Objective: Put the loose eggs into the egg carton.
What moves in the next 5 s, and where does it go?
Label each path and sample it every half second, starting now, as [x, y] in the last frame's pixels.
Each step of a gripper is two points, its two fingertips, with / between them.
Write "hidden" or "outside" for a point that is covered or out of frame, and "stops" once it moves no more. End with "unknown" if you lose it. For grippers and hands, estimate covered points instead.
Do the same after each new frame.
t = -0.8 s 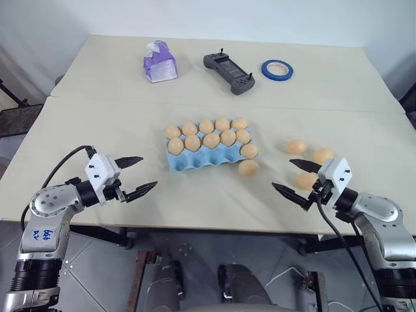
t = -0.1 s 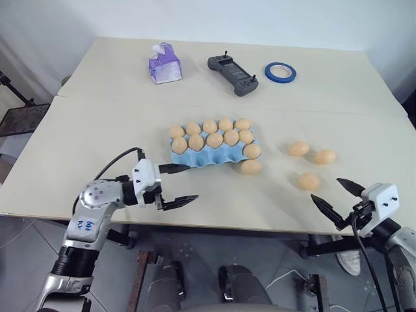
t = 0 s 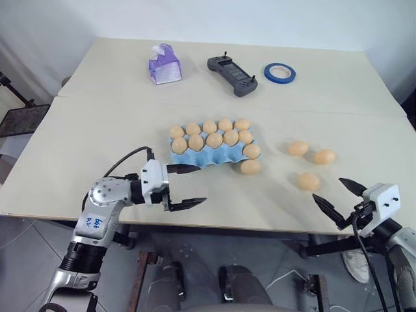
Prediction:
brown egg: [309, 181] [308, 182] [287, 171] [237, 145] [234, 150] [234, 151] [233, 151] [231, 151] [229, 151] hidden hidden
brown egg: [325, 157] [325, 157] [325, 157] [322, 155] [324, 156] [324, 156] [323, 155] [321, 147] [287, 122] [217, 150] [215, 152]
brown egg: [298, 149] [298, 149] [298, 148] [296, 148] [297, 148] [297, 148] [296, 147] [294, 146] [291, 146] [294, 146] [296, 147]
left gripper: [202, 168]/[207, 198] [196, 168]/[203, 197] [186, 168]/[195, 196] [168, 168]/[181, 192] [183, 165]/[194, 191] [197, 162]/[207, 189] [200, 161]/[210, 190] [184, 162]/[197, 190] [157, 163]/[175, 187] [153, 161]/[172, 183] [166, 161]/[183, 185]
right gripper: [338, 178]/[312, 194] [314, 174]/[299, 185] [280, 161]/[271, 170] [230, 136]/[221, 145] [290, 152]/[268, 164] [333, 161]/[305, 170] [340, 155]/[311, 160] [326, 138]/[304, 142] [283, 110]/[268, 120] [211, 139]/[202, 151] [264, 146]/[245, 159]

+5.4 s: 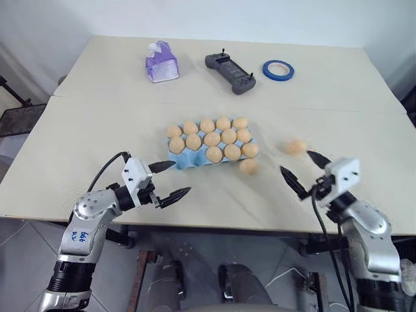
brown egg: [296, 148] [294, 146] [295, 148] [262, 140] [215, 142] [196, 157] stops
brown egg: [248, 166] [246, 165] [248, 166] [246, 165] [245, 164] hidden [248, 166] [246, 165] [246, 166] [238, 165] [212, 157]
left gripper: [176, 162]/[191, 187] [194, 160]/[207, 186] [189, 160]/[203, 187] [166, 161]/[184, 185] [145, 164]/[166, 185] [145, 166]/[166, 187] [164, 162]/[182, 186] [183, 163]/[195, 189] [178, 164]/[191, 190] [162, 167]/[178, 190] [142, 170]/[162, 190]
right gripper: [306, 151]/[280, 166] [327, 166]/[299, 174] [303, 134]/[279, 141] [261, 126]/[244, 136] [208, 124]/[195, 142] [208, 137]/[194, 162] [276, 153]/[258, 174] [289, 158]/[271, 178] [263, 159]/[246, 178] [242, 158]/[224, 175] [204, 148]/[196, 164]

